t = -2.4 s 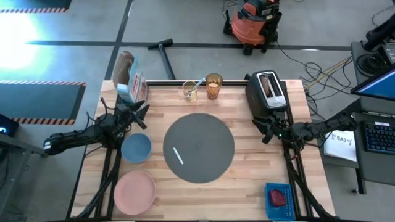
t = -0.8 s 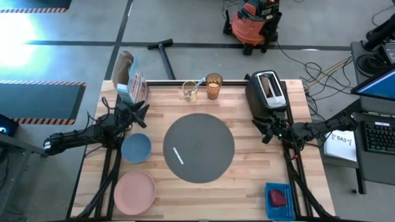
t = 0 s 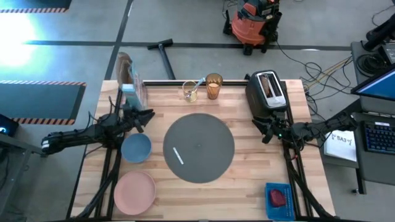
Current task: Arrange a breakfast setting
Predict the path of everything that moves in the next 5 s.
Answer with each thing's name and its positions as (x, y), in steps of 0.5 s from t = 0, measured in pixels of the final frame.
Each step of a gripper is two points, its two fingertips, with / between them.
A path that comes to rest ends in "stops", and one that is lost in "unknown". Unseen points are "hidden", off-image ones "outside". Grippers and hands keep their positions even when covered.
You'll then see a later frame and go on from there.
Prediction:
blue bowl: (136, 148) (136, 148) (136, 148) (136, 148) (136, 148) (136, 148) (136, 148) (136, 148) (136, 148) (144, 145) (160, 143)
robot's left gripper: (154, 110)/(155, 113) (156, 115)/(155, 118) (159, 120)/(158, 123) (169, 116)/(169, 121) (173, 122)/(175, 125) (161, 135)/(165, 139) (150, 149)/(155, 152) (147, 149)/(153, 154) (150, 151)/(153, 154) (155, 153)/(155, 153) (173, 148)/(173, 148)

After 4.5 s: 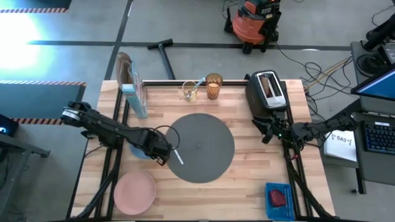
blue bowl: (144, 145) (160, 143) (176, 140) (186, 140) stops
pink plate: (135, 192) (135, 192) (135, 192) (135, 192) (135, 192) (135, 192) (135, 192) (135, 192) (135, 192) (135, 192) (154, 188)
robot's left gripper: (155, 153)/(155, 153) (173, 148)/(173, 148) (186, 148)/(186, 148) (190, 153)/(190, 153) (192, 152)/(193, 155) (183, 146)/(187, 152) (167, 180)/(173, 184) (157, 194)/(164, 197) (153, 197)/(160, 199) (152, 194)/(157, 196) (162, 202)/(162, 202)

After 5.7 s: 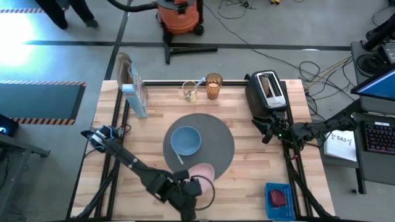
pink plate: (197, 179) (210, 159) (219, 144) (219, 141) stops
robot's left gripper: (197, 198)/(197, 198) (213, 176)/(213, 176) (217, 161)/(217, 161) (217, 156)/(217, 156) (216, 154)/(216, 157) (217, 155)/(217, 162) (208, 141)/(208, 148) (205, 124)/(205, 131) (195, 107)/(198, 113) (208, 102)/(212, 108) (210, 88)/(211, 95)

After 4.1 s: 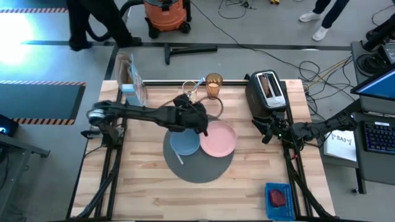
amber drinking glass: (214, 86) (214, 86) (214, 86) (214, 86) (214, 86) (213, 85) (214, 92) (213, 99) (206, 107) (196, 114) (195, 117)
robot's left gripper: (196, 105)/(200, 110) (209, 101)/(211, 108) (210, 91)/(210, 97) (216, 84)/(215, 90) (214, 86)/(214, 91) (213, 88)/(213, 89) (213, 92)/(213, 92) (215, 106)/(215, 106) (207, 109)/(207, 109) (198, 116)/(198, 116) (198, 123)/(198, 123)

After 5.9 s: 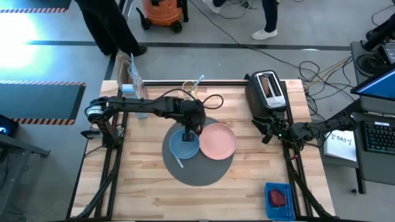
robot's left gripper: (198, 125)/(198, 126) (198, 123)/(197, 124) (198, 122)/(198, 125) (198, 120)/(198, 124) (198, 119)/(198, 123) (190, 118)/(190, 122) (184, 123)/(184, 127) (181, 125)/(181, 129) (176, 126)/(177, 130) (166, 125)/(168, 129) (159, 125)/(163, 128)

